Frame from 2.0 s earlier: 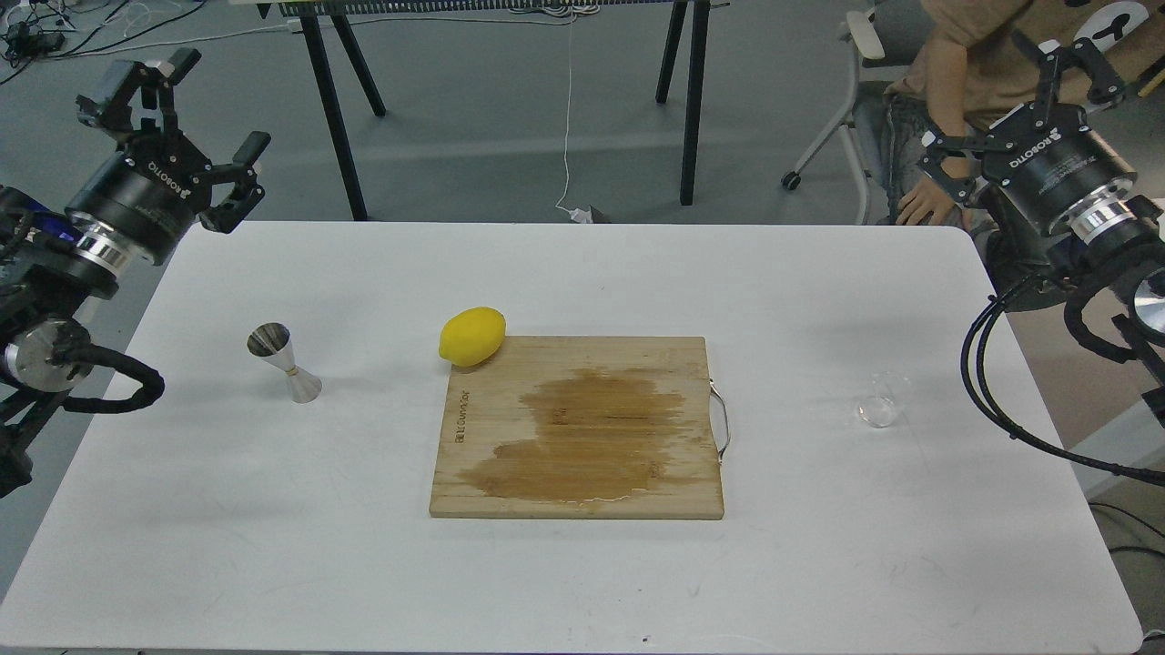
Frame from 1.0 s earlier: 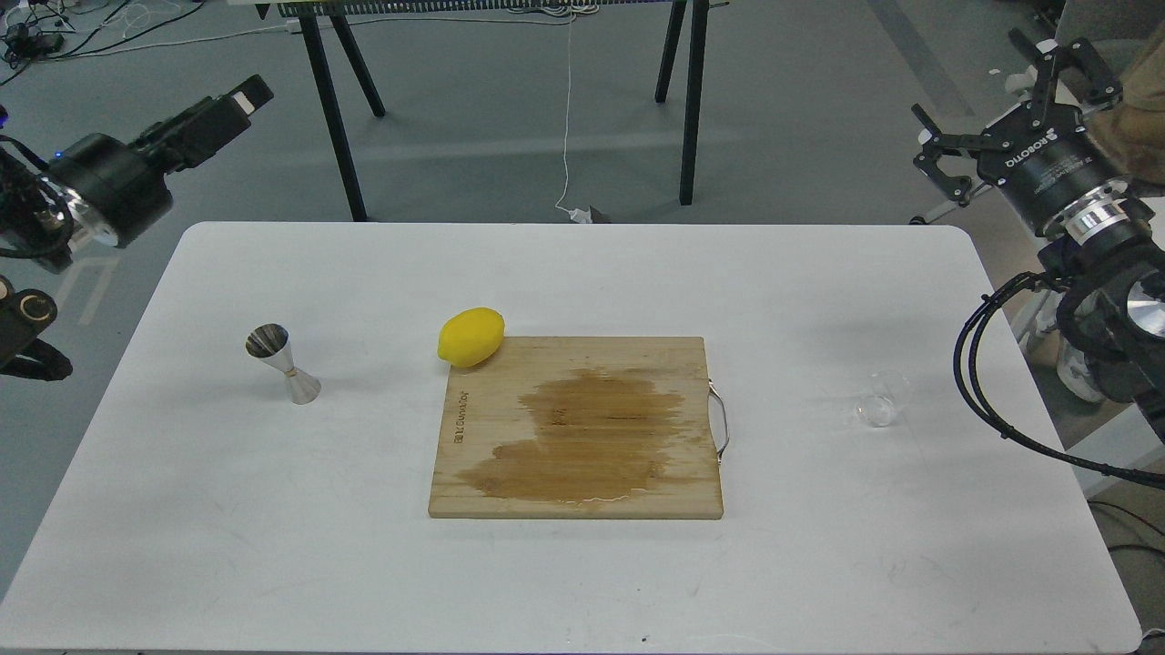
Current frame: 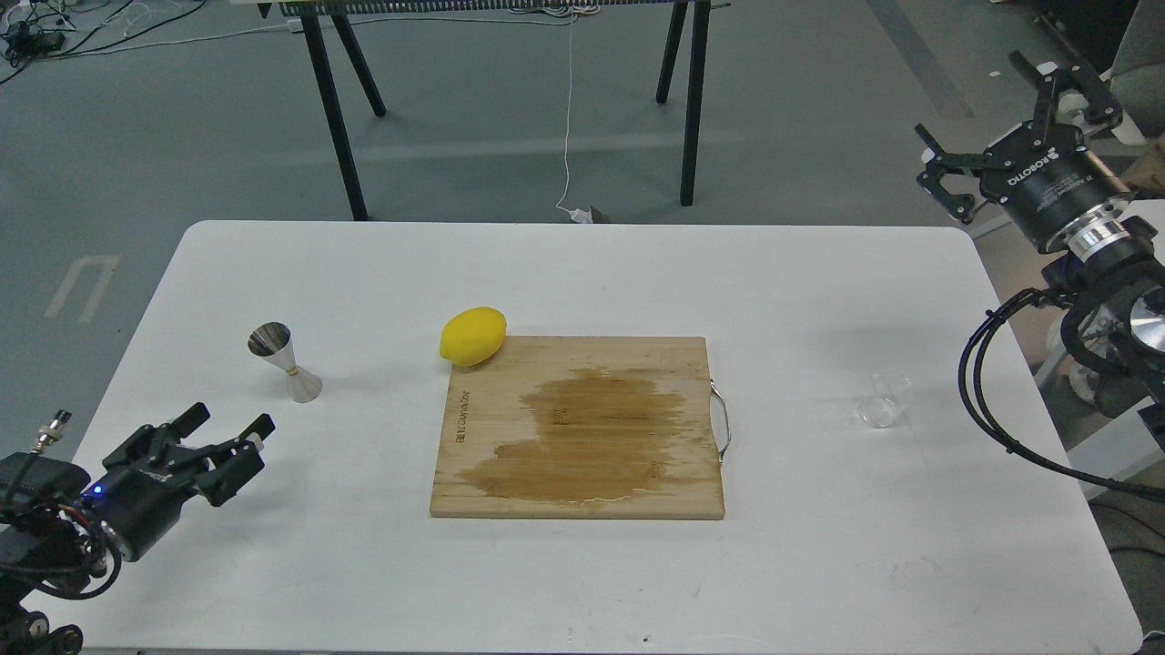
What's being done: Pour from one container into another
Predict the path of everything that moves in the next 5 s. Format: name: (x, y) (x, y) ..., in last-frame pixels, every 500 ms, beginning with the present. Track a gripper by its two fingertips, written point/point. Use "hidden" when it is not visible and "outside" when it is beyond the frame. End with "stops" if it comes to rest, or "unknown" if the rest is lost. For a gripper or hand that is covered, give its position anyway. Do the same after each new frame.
steel jigger: (286, 362) (286, 362) (286, 362) (286, 362) (289, 361) (295, 360) (306, 359) (415, 306) (570, 248) (594, 338) (588, 381)
robot's left gripper: (257, 423)/(193, 411) (311, 403)/(250, 392) (323, 383)/(261, 375) (320, 376)/(257, 370) (325, 362)/(264, 359) (336, 355)/(292, 351) (318, 360)/(313, 359) (341, 267)/(341, 267) (629, 278)/(628, 277) (598, 346)/(597, 344) (600, 386)/(590, 375)
robot's right gripper: (1011, 66)/(923, 130) (1022, 57)/(932, 121) (1031, 54)/(940, 118) (1038, 49)/(946, 114) (1048, 45)/(954, 111) (1048, 44)/(955, 110) (1054, 41)/(959, 107) (1054, 43)/(959, 109) (1060, 51)/(966, 115) (1038, 139)/(954, 197) (1048, 154)/(965, 209)

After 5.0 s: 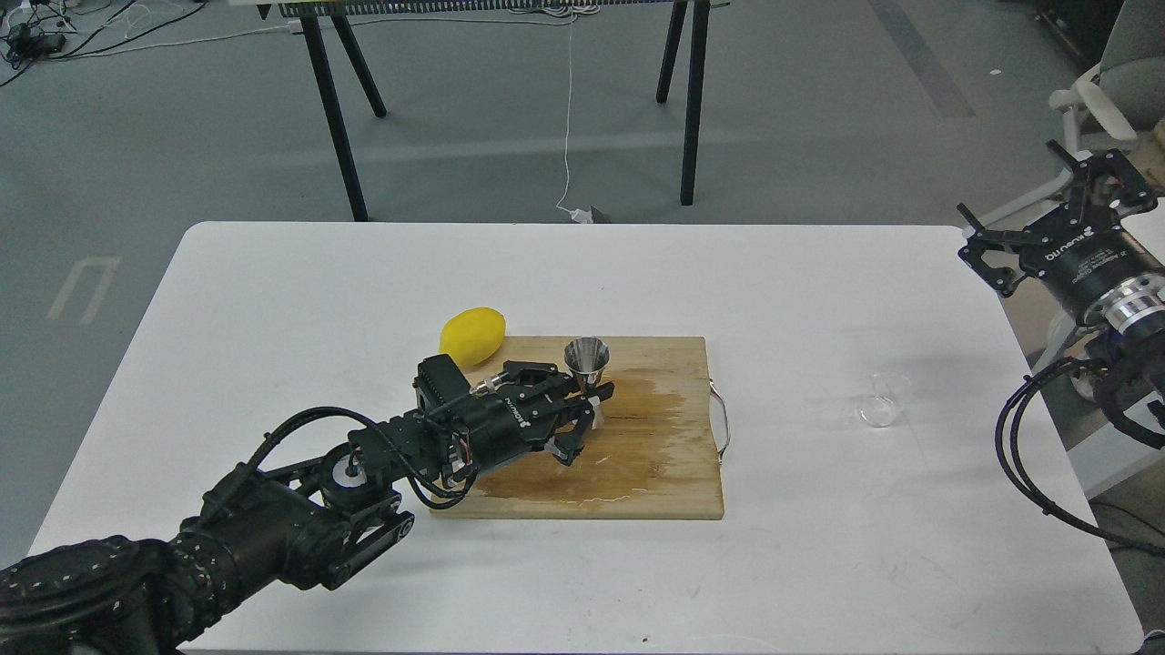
steel jigger: (588, 382) (589, 397) (590, 413) stops
robot's left gripper: (600, 388)/(590, 375) (607, 410)/(587, 387) (610, 444)/(571, 397) (606, 468)/(567, 421) (542, 447)/(502, 403) (287, 207)/(229, 198) (163, 84)/(208, 154) (140, 93)/(199, 162) (154, 114)/(210, 181) (162, 127)/(216, 193) (169, 144)/(222, 208)
robot's right gripper: (1048, 154)/(965, 209) (1050, 152)/(966, 208) (1054, 150)/(969, 205) (1058, 145)/(972, 200) (1066, 138)/(978, 192) (1094, 120)/(999, 172) (1065, 212)/(982, 226) (1046, 418)/(970, 425) (985, 441)/(915, 452) (931, 430)/(864, 442) (918, 406)/(852, 417)

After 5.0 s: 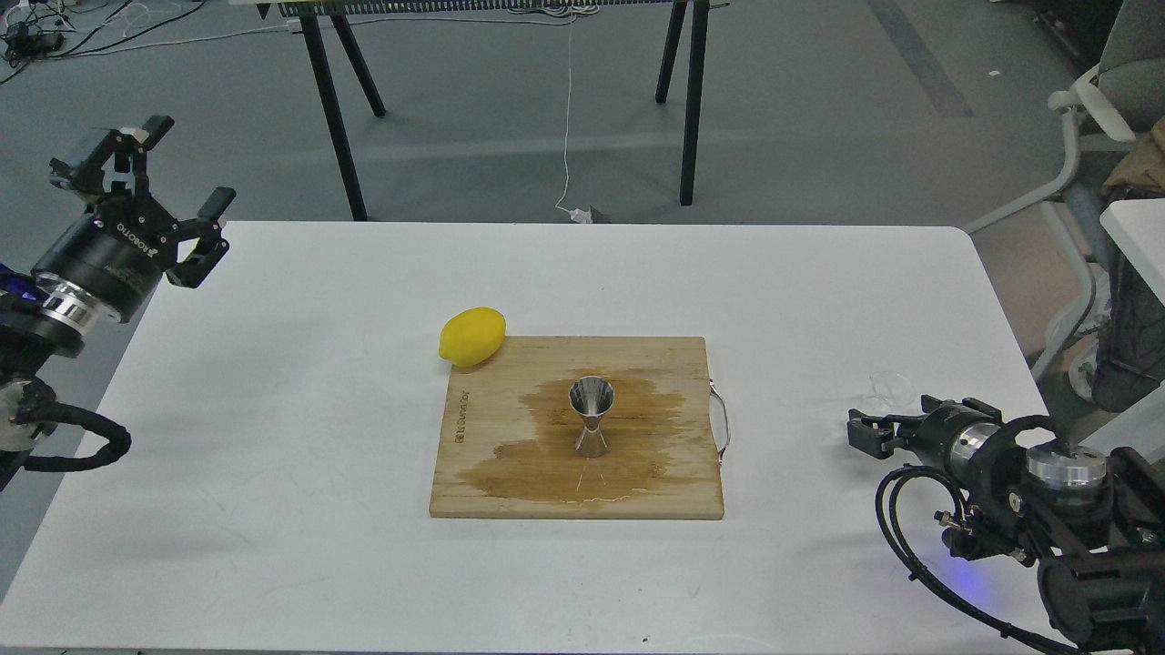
small clear glass cup: (881, 400) (881, 400) (885, 400) (861, 348) (780, 205) (616, 204) (605, 311) (606, 343) (594, 335) (591, 331) (588, 324)
robot's left gripper: (169, 143)/(222, 207) (164, 153)/(216, 216) (164, 155)/(216, 218) (166, 157)/(217, 220) (175, 159)/(225, 221) (189, 161)/(239, 223) stops
robot's right gripper: (919, 406)/(853, 417) (909, 390)/(846, 400) (889, 395)/(854, 403) (882, 387)/(854, 395) (783, 180)/(760, 204) (605, 184)/(603, 222) (591, 284)/(603, 315) (592, 316)/(609, 341) (582, 308)/(600, 330) stops

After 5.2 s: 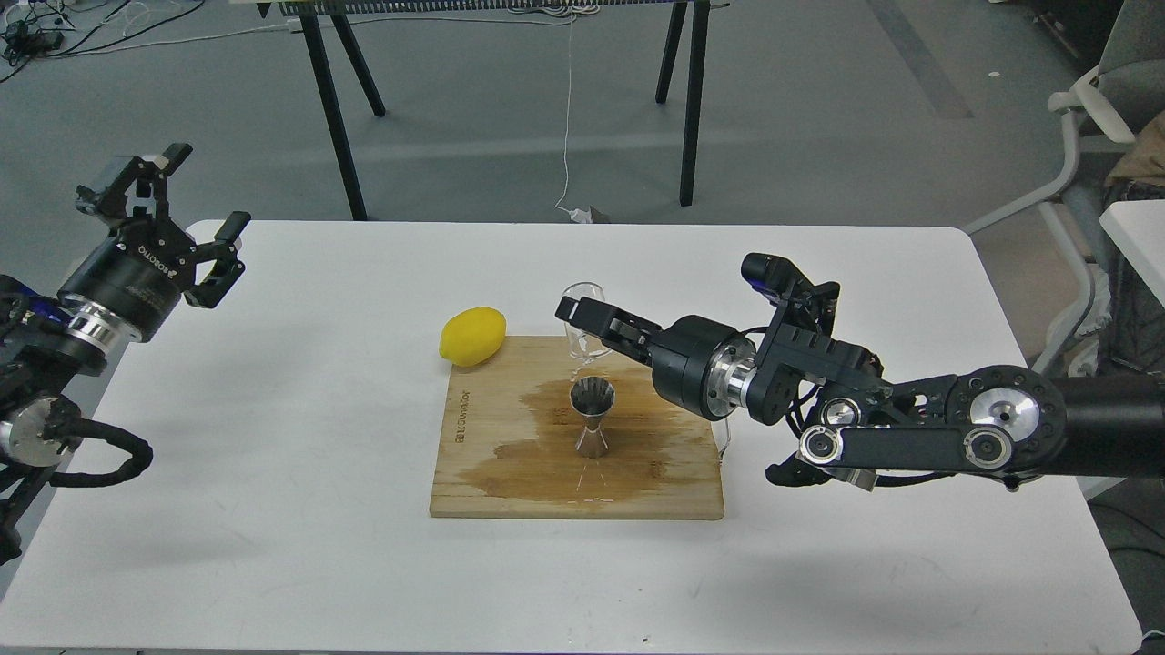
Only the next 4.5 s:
small clear glass cup: (586, 320) (612, 280) (650, 222) (855, 256) (914, 346) (911, 393) (897, 400) stops
robot's left gripper: (187, 169)/(237, 230) (187, 169)/(237, 230) (188, 173)/(238, 234) (191, 178)/(240, 238) (200, 180)/(249, 240) (204, 180)/(252, 240) (205, 181)/(253, 241) (205, 181)/(253, 241) (200, 169)/(249, 230) (104, 94)/(166, 162)
robot's right gripper: (571, 312)/(593, 324) (573, 324)/(596, 331) (672, 171)/(674, 203) (894, 254)/(866, 266) (933, 368)/(905, 374) (925, 394)/(886, 400) (920, 394)/(875, 402) (933, 384)/(865, 397) (942, 272)/(870, 294) outside/(882, 56)

